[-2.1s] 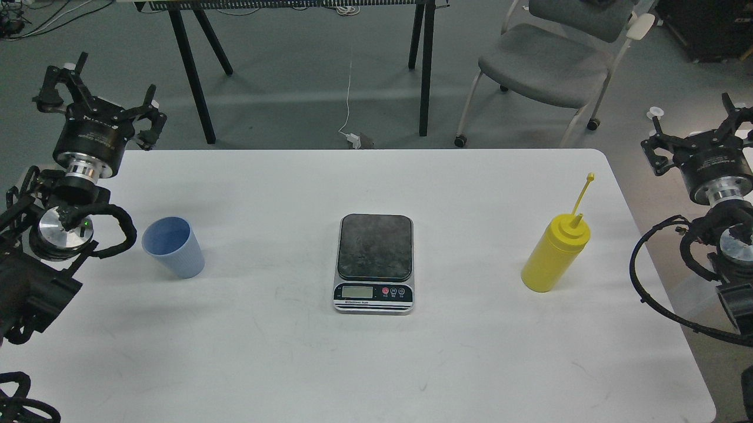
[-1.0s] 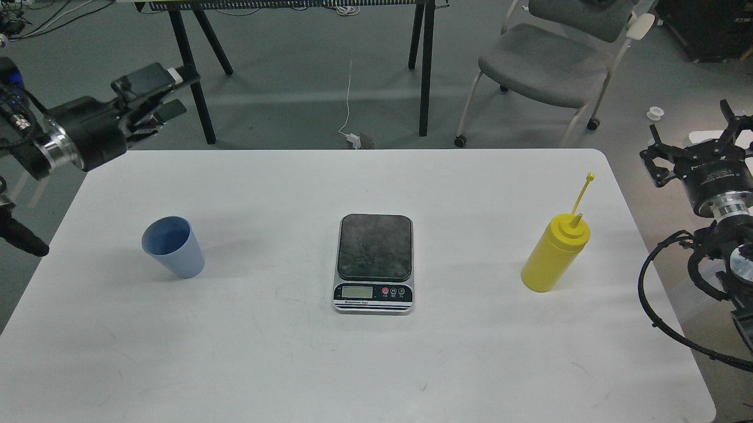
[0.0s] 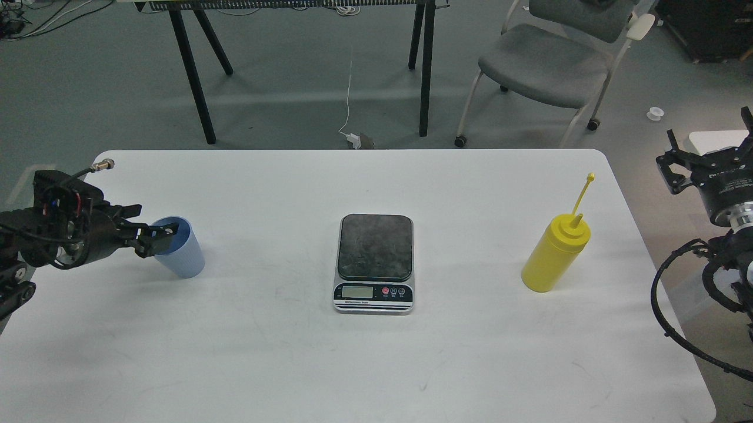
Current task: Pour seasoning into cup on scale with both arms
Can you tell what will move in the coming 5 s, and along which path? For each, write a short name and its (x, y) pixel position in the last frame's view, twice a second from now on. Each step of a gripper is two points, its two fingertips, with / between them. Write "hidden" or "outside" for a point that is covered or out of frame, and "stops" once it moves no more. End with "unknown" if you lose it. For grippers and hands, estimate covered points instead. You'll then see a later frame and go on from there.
blue plastic cup: (178, 247) (182, 247) (255, 190) (364, 228) (380, 230) (376, 226) stops
yellow squeeze bottle: (555, 251) (555, 251) (555, 251) (555, 251) (555, 251) (555, 251) (555, 251) (556, 251) (556, 251) (559, 249) (579, 223)
robot's left gripper: (174, 227)/(148, 213) (170, 227)/(168, 226) (234, 172)/(232, 172) (377, 205)/(375, 203) (370, 208)/(366, 204) (398, 202)/(365, 185) (361, 48)/(348, 92) outside outside/(169, 29) (106, 3)/(168, 38) (100, 6)/(163, 41)
robot's right gripper: (746, 109)/(676, 129) (749, 109)/(679, 129) outside/(698, 135) outside/(715, 142) outside/(722, 139) outside/(720, 169) (680, 259)/(623, 279) (583, 288)/(534, 305) (594, 260)/(543, 274) (583, 239)/(536, 249) (590, 215)/(564, 218)

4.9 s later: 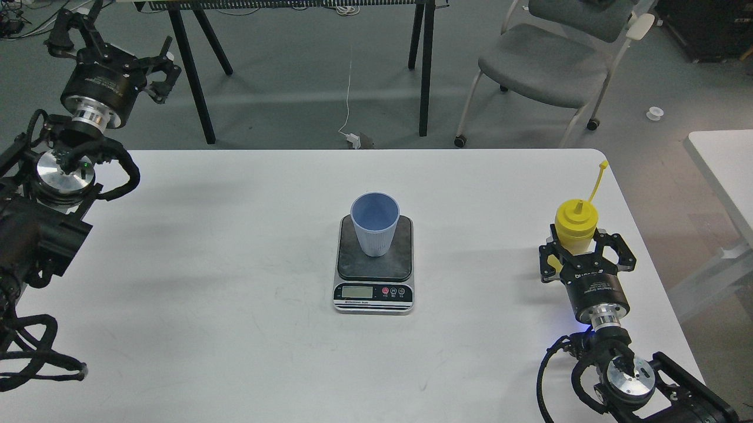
yellow squeeze bottle: (571, 237) (648, 104) (535, 22) (460, 70) (386, 118) (397, 123) (494, 87) (571, 83) (591, 173) (565, 209) (541, 236)
robot's left gripper: (102, 7)/(165, 42) (102, 21)/(164, 55) (103, 28)/(163, 61) (114, 36)/(172, 69) (112, 32)/(171, 66) (114, 31)/(172, 65) (119, 25)/(177, 60) (129, 27)/(186, 62) (144, 23)/(200, 59) stops
robot's right gripper: (586, 218)/(560, 222) (660, 81)/(630, 95) outside/(530, 10) (357, 93)/(371, 96) (342, 153)/(357, 143) (351, 131)/(366, 122) (470, 32)/(477, 47) (574, 66)/(558, 87) (604, 154)/(580, 163) (573, 183)/(548, 189) (551, 218)/(526, 224)

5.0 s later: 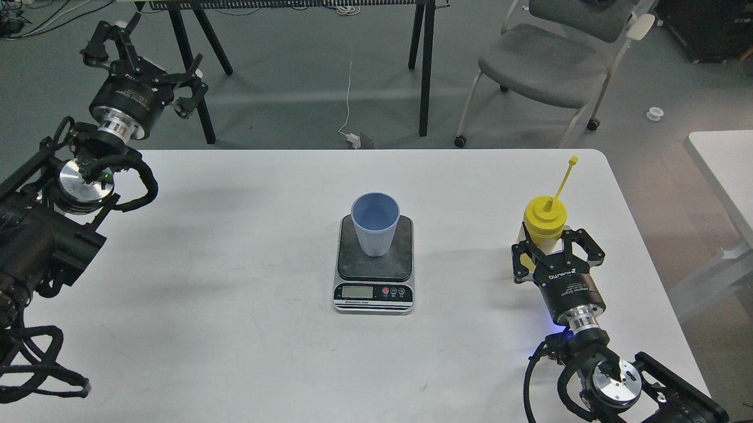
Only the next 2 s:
yellow squeeze bottle: (541, 235) (543, 247) (548, 251) stops
robot's left gripper: (140, 21)/(196, 59) (149, 9)/(205, 49) (142, 9)/(198, 49) (136, 6)/(194, 45) (125, 27)/(185, 61)
robot's right gripper: (552, 217)/(526, 223) (562, 227)/(517, 238) (574, 254)/(523, 265) (674, 262)/(616, 280) outside/(730, 84)

